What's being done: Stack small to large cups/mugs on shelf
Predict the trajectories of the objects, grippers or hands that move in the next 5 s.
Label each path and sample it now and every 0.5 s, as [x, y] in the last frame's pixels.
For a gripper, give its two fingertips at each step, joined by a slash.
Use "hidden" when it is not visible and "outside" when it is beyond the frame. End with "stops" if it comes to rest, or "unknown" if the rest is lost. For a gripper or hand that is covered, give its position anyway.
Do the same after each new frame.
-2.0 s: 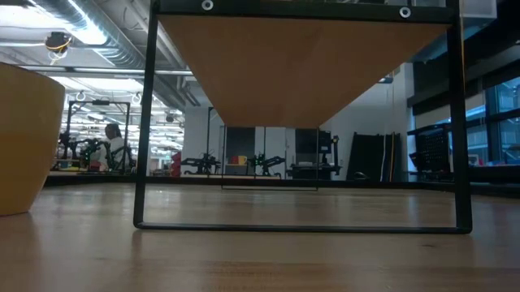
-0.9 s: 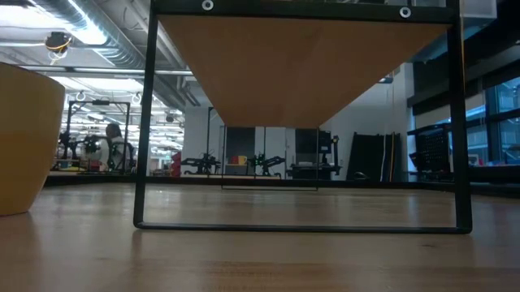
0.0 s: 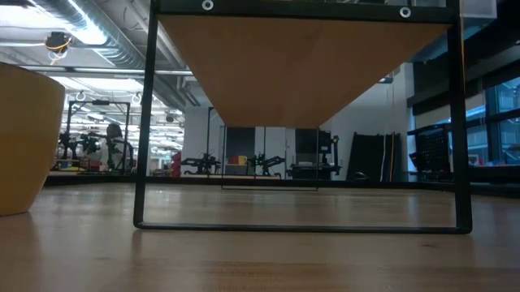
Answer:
yellow mug: [23, 136] [18, 135] [14, 131] [6, 122] hidden hidden hidden hidden hidden [279, 1] [280, 1]

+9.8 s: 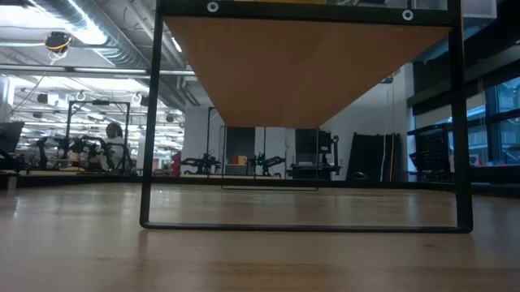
left gripper: outside outside outside outside [96, 35]/[91, 54] [124, 58]/[91, 95] [132, 65]/[93, 104] stops
right gripper: outside outside outside outside outside [455, 41]/[460, 68] [445, 51]/[455, 79] [432, 63]/[448, 92] [427, 68]/[445, 97] stops

